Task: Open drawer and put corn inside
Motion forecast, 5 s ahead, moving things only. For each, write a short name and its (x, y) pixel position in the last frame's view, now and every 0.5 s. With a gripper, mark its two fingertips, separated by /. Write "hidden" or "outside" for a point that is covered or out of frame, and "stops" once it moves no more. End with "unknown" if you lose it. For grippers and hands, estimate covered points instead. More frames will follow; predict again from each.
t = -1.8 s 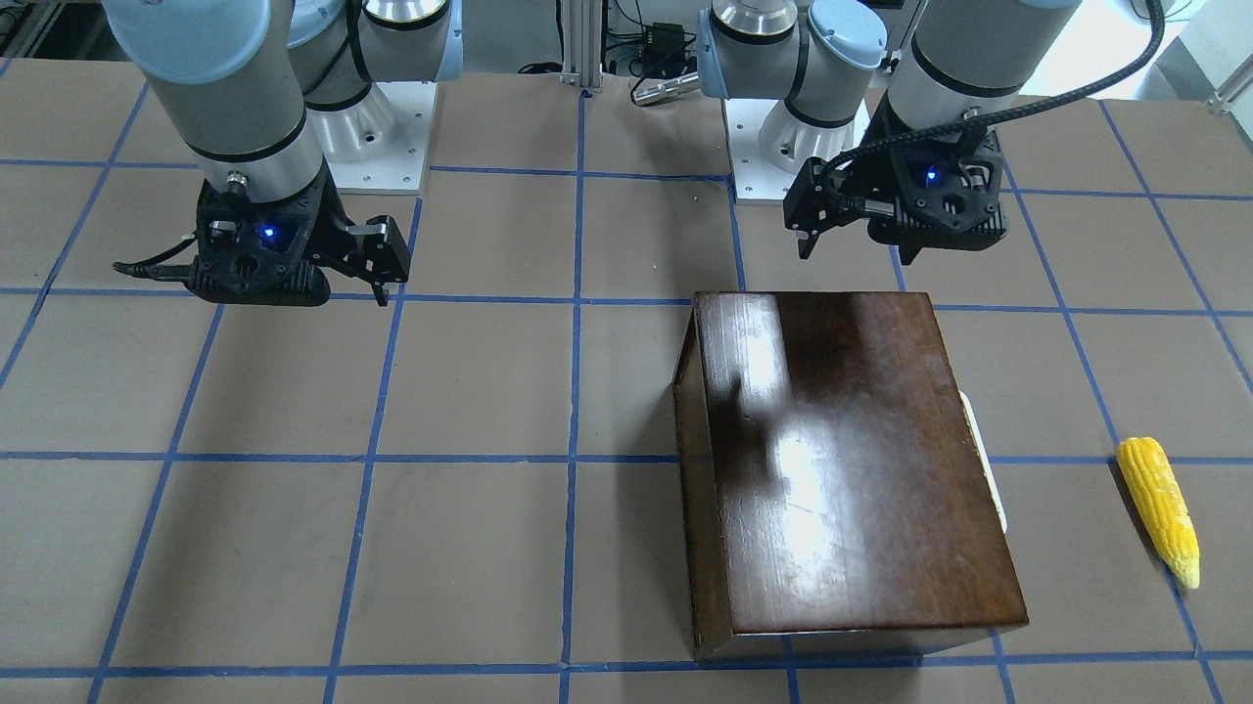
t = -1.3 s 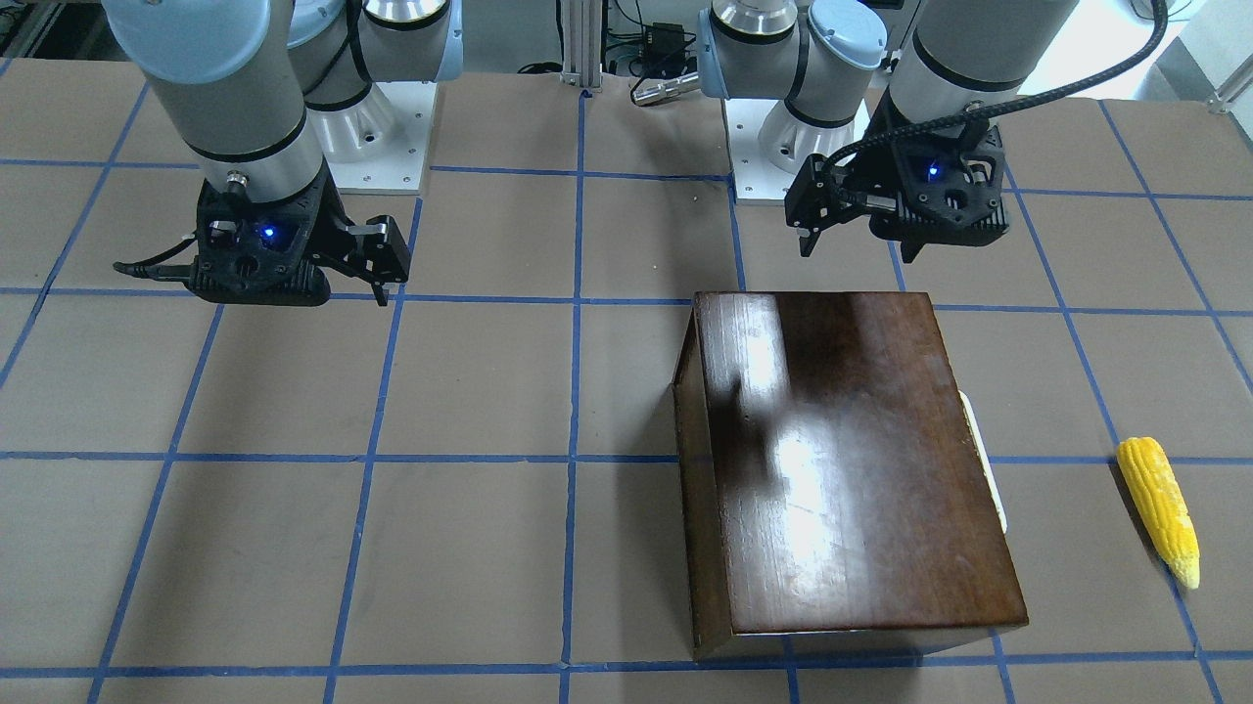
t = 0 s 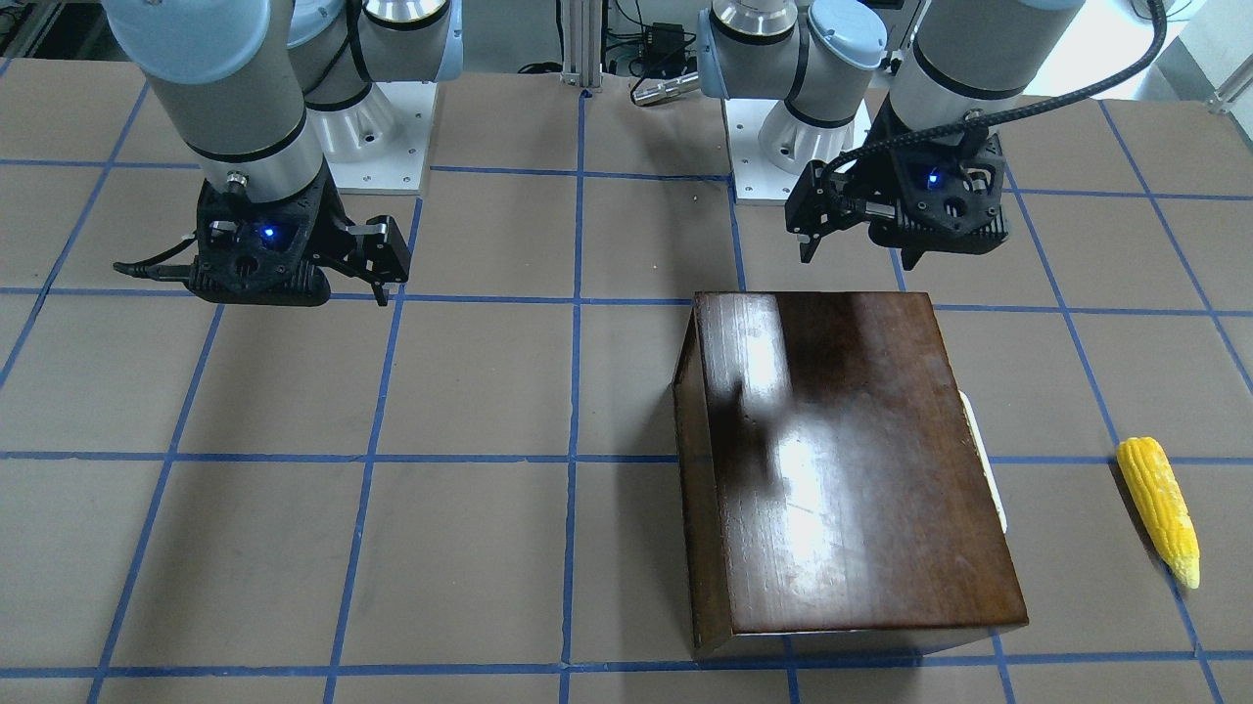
robot's left gripper: (898, 268)/(806, 261) (903, 272)/(810, 266) (964, 281)/(873, 282) (1048, 301)/(962, 303) (1107, 359)/(1028, 355) (1104, 412)/(1030, 404) (1087, 436)/(1021, 428) (1056, 453)/(997, 443) (1036, 457)/(981, 446) (1022, 456)/(968, 445) (1007, 463)/(957, 452)

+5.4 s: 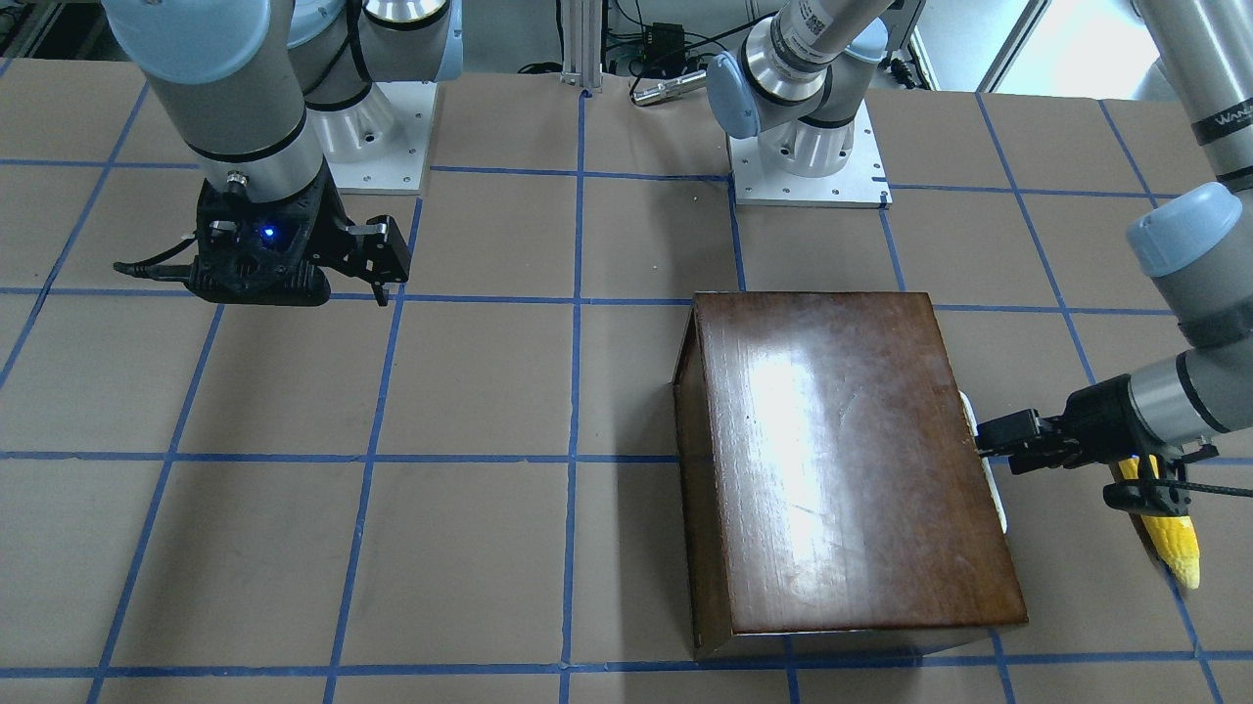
wooden drawer with white handle: (873, 471) (882, 471) (892, 471) (913, 471) (925, 471) (936, 471) (948, 471) (965, 471) (981, 471) stops
robot's left gripper: (1005, 466)/(955, 455) (1012, 472)/(962, 461) (1032, 471)/(981, 461) (1056, 471)/(1005, 459) (1072, 473)/(1018, 461) (1084, 479)/(1029, 465) (1105, 477)/(1050, 464) (1130, 480)/(1072, 467) (1152, 476)/(1092, 463) (1224, 478)/(1154, 469) (1248, 491)/(1178, 492)

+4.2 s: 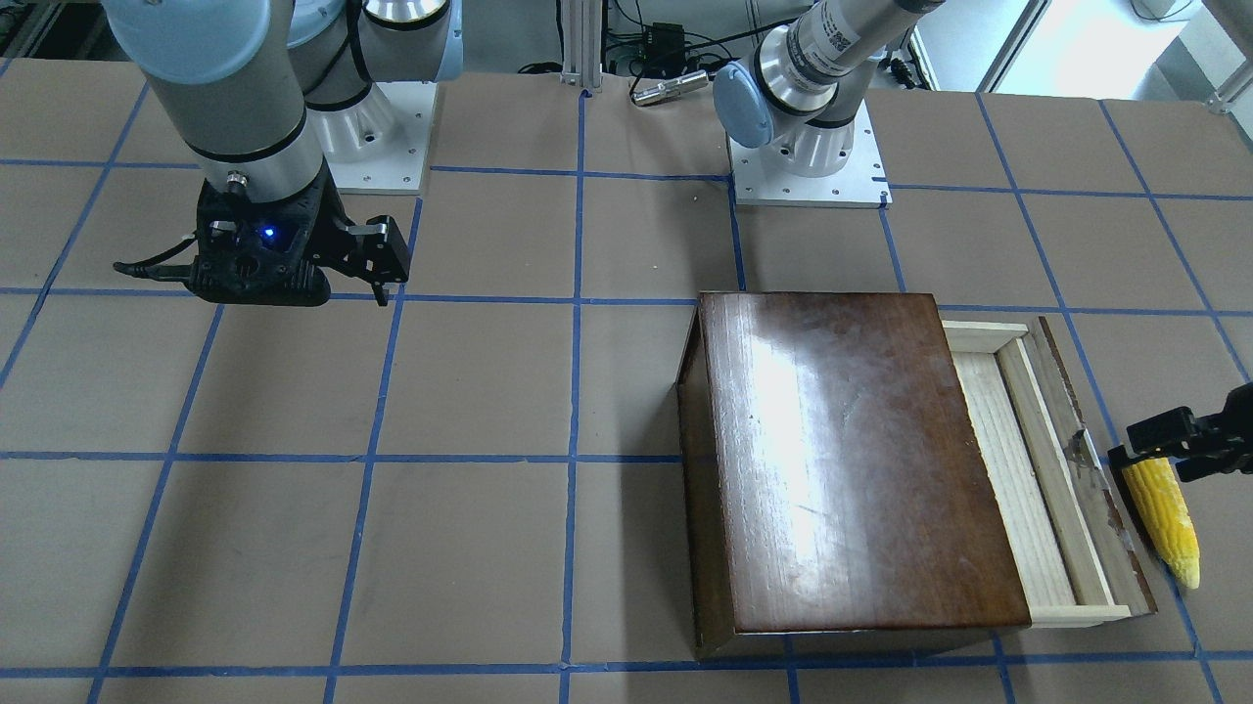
yellow corn cob: (1159, 508) (1159, 508) (1159, 508) (1159, 508) (1159, 508) (1161, 507) (1170, 504) (1202, 500) (1221, 471) (1202, 451) (1128, 459)
robot's left gripper: (1172, 475)/(1109, 463) (1243, 481)/(1171, 475) (1242, 498)/(1173, 501) (1200, 502)/(1139, 509) (1183, 501)/(1123, 507) (1179, 496)/(1124, 500) (1175, 493)/(1155, 494) (1208, 486)/(1189, 487) (1237, 451)/(1216, 451) (1182, 433)/(1159, 431) (1087, 442)/(1068, 441)

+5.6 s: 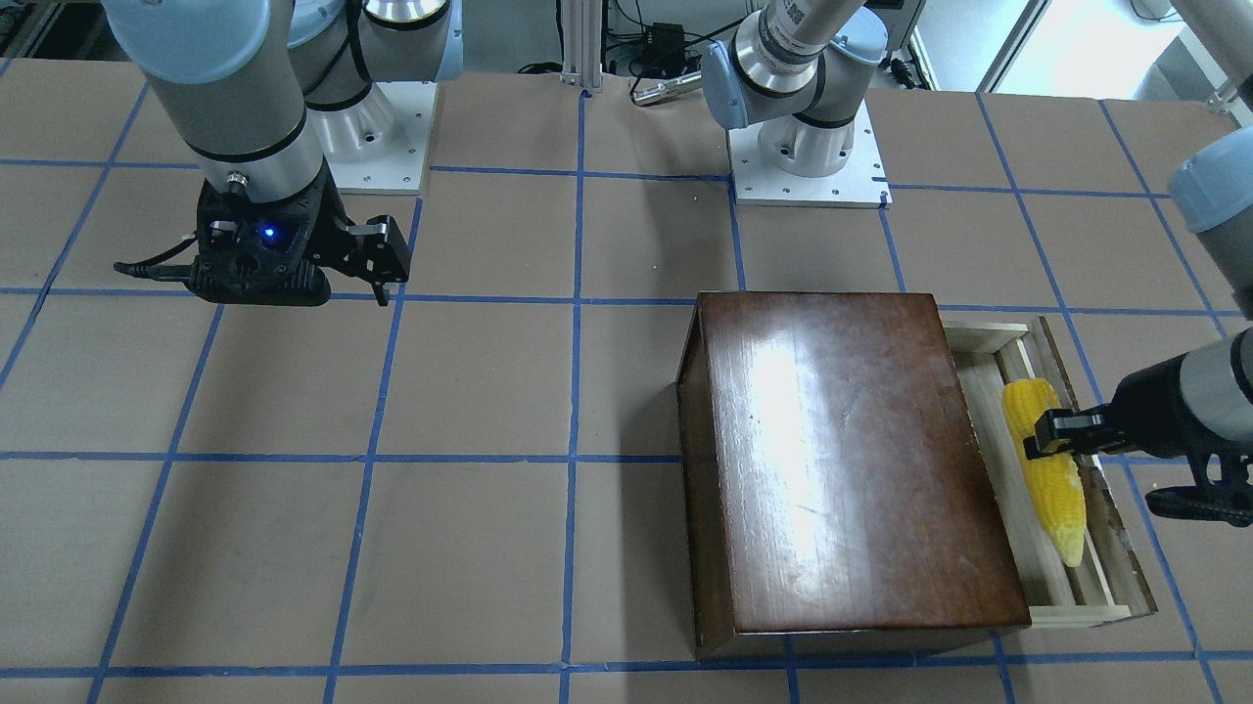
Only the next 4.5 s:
yellow corn cob: (1046, 467) (1030, 477) (1014, 486) stops
robot's left gripper: (1036, 452)/(1018, 451) (1009, 465)/(989, 464) (1016, 474)/(971, 472) (1045, 465)/(977, 462) (1076, 440)/(1001, 437) (1056, 400)/(963, 390) (967, 367)/(869, 349) (897, 329)/(803, 317) (881, 302)/(790, 291) (887, 292)/(797, 283)

